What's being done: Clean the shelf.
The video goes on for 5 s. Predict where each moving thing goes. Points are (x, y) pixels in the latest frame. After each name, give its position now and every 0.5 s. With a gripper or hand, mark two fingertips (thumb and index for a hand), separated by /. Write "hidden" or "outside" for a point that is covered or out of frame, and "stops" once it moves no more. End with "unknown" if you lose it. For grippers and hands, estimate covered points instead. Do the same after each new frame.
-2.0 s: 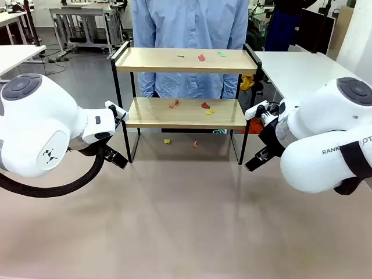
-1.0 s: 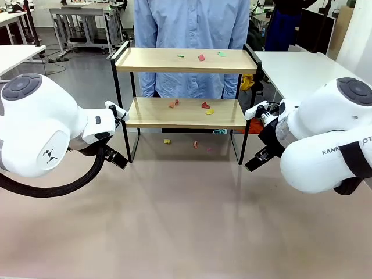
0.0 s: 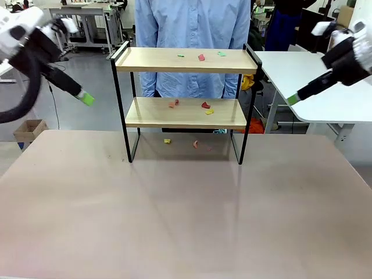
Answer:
teal microfiber duster: (219, 129) (219, 129) (219, 129) (219, 129) (219, 129) (219, 129) (219, 129) (219, 129) (220, 129) (257, 95) (294, 67)
hand on the right: outside outside outside outside outside outside outside outside outside (255, 86)/(263, 88) (294, 60)/(305, 58)
robot's left gripper: (94, 104)/(84, 97) (63, 99)/(68, 89) (53, 108)/(61, 97) (50, 105)/(59, 94) (52, 98)/(59, 90) (41, 96)/(51, 87) (49, 109)/(59, 96) (52, 111)/(59, 97) stops
robot's right gripper: (303, 96)/(286, 103) (310, 103)/(307, 116) (319, 111)/(321, 124) (317, 109)/(319, 123) (316, 102)/(322, 113) (322, 93)/(329, 103) stops

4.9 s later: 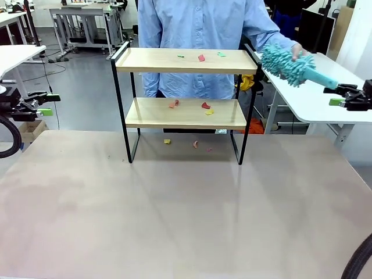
teal microfiber duster: (294, 67) (295, 69) (297, 68) (292, 66) (287, 65) (284, 64) stops
hand on the right: (294, 60)/(304, 58) (296, 62)/(307, 60) (297, 61)/(308, 59) (292, 59)/(304, 58) (288, 58)/(299, 57) (284, 58)/(296, 57) (282, 58)/(293, 57) (282, 58)/(293, 57) stops
robot's right gripper: (323, 92)/(329, 102) (323, 92)/(329, 102) (323, 92)/(329, 102) (331, 86)/(336, 95) (364, 44)/(359, 49) (337, 37)/(320, 40) (331, 40)/(312, 44) (331, 47)/(310, 50) (324, 60)/(300, 64) (325, 72)/(299, 77) (316, 86)/(296, 88)

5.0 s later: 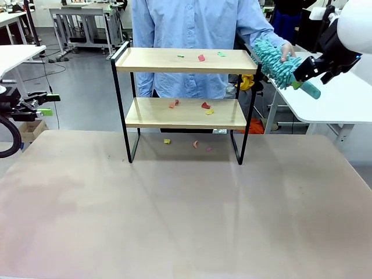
teal microfiber duster: (282, 66) (283, 66) (284, 66) (283, 67) (283, 67) (282, 67) (302, 76) (337, 118) (342, 155) (325, 174) (308, 193)
robot's right gripper: (316, 86)/(296, 88) (308, 88)/(301, 89) (307, 89)/(302, 90) (308, 90)/(304, 90) (307, 90)/(303, 90) (307, 90)/(303, 90) (321, 91)/(318, 92) outside outside (369, 166)/outside (371, 165)/outside

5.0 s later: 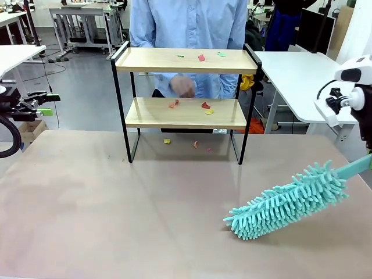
teal microfiber duster: (308, 193) (308, 193) (308, 193) (307, 193) (267, 160) (212, 121) (193, 112) (183, 109) (159, 103) (150, 102) (145, 103)
hand on the left: (194, 92)/(191, 98) (217, 91)/(213, 101) (217, 90)/(214, 101) (216, 90)/(213, 101) (209, 86)/(204, 93) outside outside outside outside outside outside
robot's right gripper: (371, 165)/outside (371, 165)/outside (371, 165)/outside (371, 165)/outside (342, 152)/(344, 155) (257, 129)/(254, 130) (228, 128)/(224, 129) (221, 128)/(216, 129) (166, 120)/(161, 119) (152, 118)/(148, 118) (143, 120)/(139, 119)

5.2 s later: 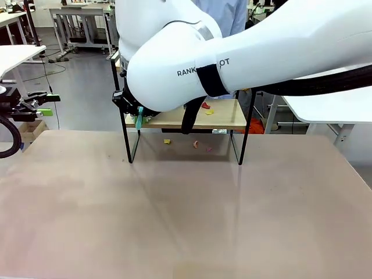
teal microfiber duster: (143, 103) (143, 106) (155, 107) (190, 107) (224, 108) (236, 106) (226, 103) (217, 116) (243, 157) (290, 192) (300, 196)
orange paper scrap: hidden (171, 105) (171, 105) hidden hidden (234, 141) (231, 148) (231, 148) hidden (231, 148) (231, 148)
small red paper scrap: hidden (177, 102) (177, 102) hidden hidden (227, 147) (226, 148) (226, 148) hidden (226, 148) (226, 148)
dark red paper scrap: (206, 105) (206, 105) (206, 105) (206, 105) hidden hidden (231, 142) (231, 142) hidden (231, 142) (231, 142)
robot's right gripper: (142, 123)/(137, 122) (141, 127)/(137, 126) (150, 128)/(146, 127) (193, 129)/(189, 128) (236, 131)/(231, 130) (239, 131)/(234, 130) (239, 123)/(235, 123) (242, 129)/(239, 129) (305, 166)/(304, 167) (368, 188)/(368, 190) (371, 191)/(371, 194)

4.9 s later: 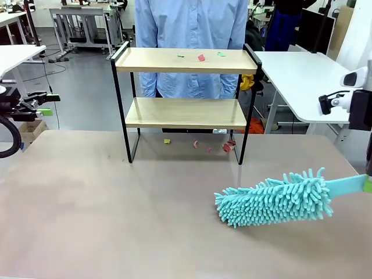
teal microfiber duster: (299, 196) (303, 198) (303, 198) (303, 198) (303, 198) (303, 198) (290, 187) (223, 128) (154, 67) (138, 42) (135, 42)
hand on the right: outside outside outside outside (181, 47)/(180, 52) (181, 47)/(180, 52) (183, 46)/(182, 51) (194, 45)/(196, 49) outside outside outside
robot's right gripper: (370, 190)/(370, 193) outside outside outside outside outside (371, 191)/(371, 193) (289, 146)/(287, 147) (189, 91)/(183, 90) (162, 71)/(156, 70) (157, 70)/(151, 69)

